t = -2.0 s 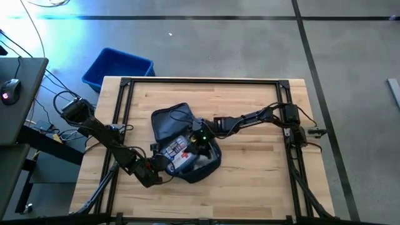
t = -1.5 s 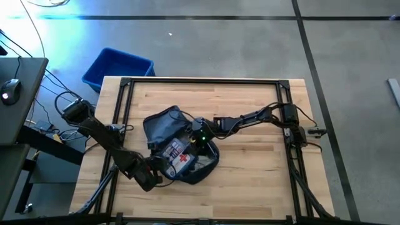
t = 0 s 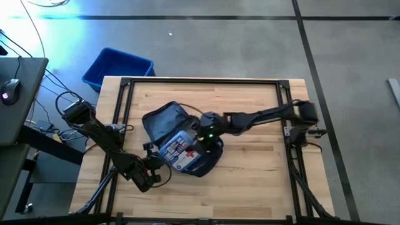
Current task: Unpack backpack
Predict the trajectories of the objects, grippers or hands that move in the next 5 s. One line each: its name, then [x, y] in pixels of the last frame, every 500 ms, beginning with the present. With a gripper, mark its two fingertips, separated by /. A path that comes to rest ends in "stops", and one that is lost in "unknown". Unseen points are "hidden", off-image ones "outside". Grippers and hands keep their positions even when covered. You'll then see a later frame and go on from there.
blue first aid kit: [181, 151] [220, 113] [233, 98] [228, 98] stops
black rectangular case: hidden [198, 156] [198, 156] [198, 156] [198, 156] [198, 156] [199, 156] [201, 154] [200, 150] [217, 134] [237, 116]
robot's left gripper: [165, 158]/[165, 158] [165, 160]/[165, 160] [165, 164]/[165, 164] [167, 162]/[167, 162] [167, 162]/[167, 162] [175, 161]/[175, 161] [184, 170]/[184, 170] [183, 167]/[183, 167] stops
robot's right gripper: [186, 150]/[187, 146] [224, 110]/[229, 107] [233, 95]/[237, 95] [230, 99]/[236, 101] [233, 95]/[243, 96] [217, 138]/[222, 126] [206, 144]/[212, 134] [201, 151]/[206, 143] [200, 154]/[201, 151] [214, 122]/[214, 121] [264, 101]/[265, 101]

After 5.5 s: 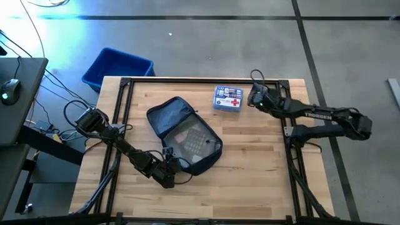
dark blue backpack: [184, 136] [184, 136] [184, 136] [184, 136] [184, 136] [182, 140] [181, 141] [184, 145] [175, 140] [167, 141] [163, 142]
black rectangular case: [258, 98] [252, 102] [246, 107] [246, 107] [246, 106] [248, 102] stops
translucent zip pouch with calculator: [191, 142] [191, 142] [191, 142] [191, 142] [191, 142] [191, 147] [190, 148] [191, 151] [184, 146] [178, 144] [175, 145]
robot's right gripper: [257, 101]/[257, 102] [253, 108]/[255, 109] [252, 109]/[258, 112] [239, 115]/[244, 113] [240, 127]/[246, 124] [226, 130]/[230, 125] [197, 156]/[197, 146] [207, 176]/[205, 169] [198, 164]/[196, 159] [193, 159]/[192, 153] [190, 151]/[190, 145]

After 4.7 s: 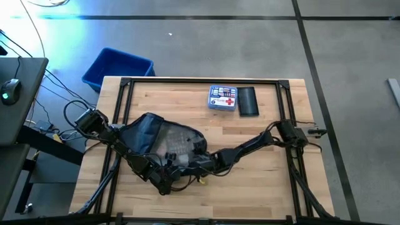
dark blue backpack: [164, 142] [163, 141] [162, 139] [162, 137] [167, 135] [171, 133] [175, 133] [176, 136] [176, 137] [177, 130] [179, 120]
translucent zip pouch with calculator: [176, 144] [174, 145] [173, 143] [172, 141] [173, 140] [175, 140] [176, 140] [176, 144] [177, 146] [177, 139] [178, 129]
robot's left gripper: [180, 173]/[180, 173] [176, 173]/[176, 173] [174, 171]/[174, 171] [173, 169]/[173, 169] [167, 159]/[167, 159] [159, 154]/[159, 155] [179, 161]/[179, 162] [180, 179]/[180, 179] [182, 173]/[182, 173] stops
robot's right gripper: [193, 156]/[192, 150] [189, 147]/[189, 140] [192, 141]/[191, 134] [192, 135]/[192, 135] [190, 151]/[190, 151] [187, 149]/[187, 149] [188, 153]/[188, 153] [188, 164]/[188, 164] [187, 171]/[184, 164] [186, 167]/[183, 156] [185, 146]/[186, 139]

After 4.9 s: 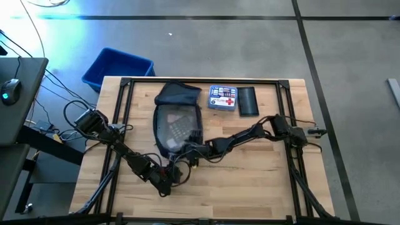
dark blue backpack: [178, 121] [183, 117] [184, 119] [184, 122] [184, 124] [184, 125] [183, 127] [181, 129] stops
translucent zip pouch with calculator: [177, 130] [181, 125] [182, 130] [182, 133] [183, 133] [183, 134] [182, 136] stops
robot's left gripper: [182, 174]/[182, 174] [181, 172]/[181, 172] [181, 168]/[181, 168] [180, 161]/[180, 162] [174, 150]/[174, 155] [173, 160]/[173, 160] [176, 168]/[176, 168] [175, 170]/[175, 170] stops
robot's right gripper: [185, 149]/[185, 140] [188, 144]/[188, 144] [184, 142]/[184, 142] [182, 147]/[182, 147] [182, 149]/[182, 149] [182, 148]/[182, 148] [182, 145]/[182, 145] [184, 152]/[184, 152] [189, 158]/[189, 157] [185, 166]/[184, 153] [189, 158]/[188, 146]

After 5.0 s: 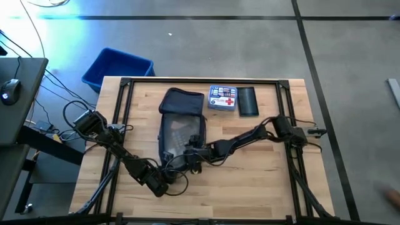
dark blue backpack: [182, 129] [180, 132] [179, 130] [181, 130] [178, 125] [168, 109] [160, 107] [162, 114] [162, 116] [155, 106] [156, 106]
translucent zip pouch with calculator: [182, 139] [181, 137] [180, 133] [180, 136] [184, 142] [205, 149] [210, 146] stops
robot's left gripper: [177, 172]/[177, 172] [177, 171]/[177, 171] [177, 171]/[177, 171] [177, 173]/[177, 173] [173, 158]/[173, 158] [155, 133]/[155, 133] [141, 131]/[143, 133] [162, 147]/[164, 150] [169, 149]/[170, 152] [146, 134]/[148, 137] [178, 166]/[179, 169]
robot's right gripper: [188, 159]/[188, 146] [187, 148]/[188, 147] [181, 138]/[181, 138] [180, 128]/[180, 128] [191, 122]/[191, 122] [216, 140]/[216, 140] [204, 151]/[204, 151] [190, 157]/[190, 157] [197, 162]/[198, 155] [194, 164]/[195, 155] [203, 184]/[202, 175]

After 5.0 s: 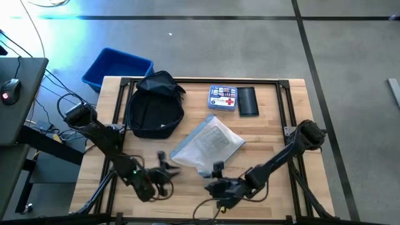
translucent zip pouch with calculator: [208, 144] [208, 144] [207, 144] [206, 144] [206, 145] [205, 145] [205, 146] [202, 148] [198, 150] [196, 151] [193, 152]
robot's left gripper: [181, 169]/[181, 172] [201, 168]/[200, 173] [200, 169]/[200, 169] [200, 166]/[200, 166] [199, 167]/[199, 167] [199, 175]/[199, 179] [203, 173]/[202, 178] [196, 185]/[196, 185] [189, 178]/[189, 178] [188, 179]/[188, 182] [190, 176]/[190, 179]
robot's right gripper: [204, 186]/[203, 177] [211, 181]/[211, 173] [206, 184]/[207, 175] [200, 178]/[202, 169] [201, 172]/[201, 171] [204, 174]/[204, 174] [204, 176]/[204, 176] [210, 170]/[210, 170] [241, 149]/[241, 149] [232, 159]/[232, 159] [224, 167]/[225, 166]

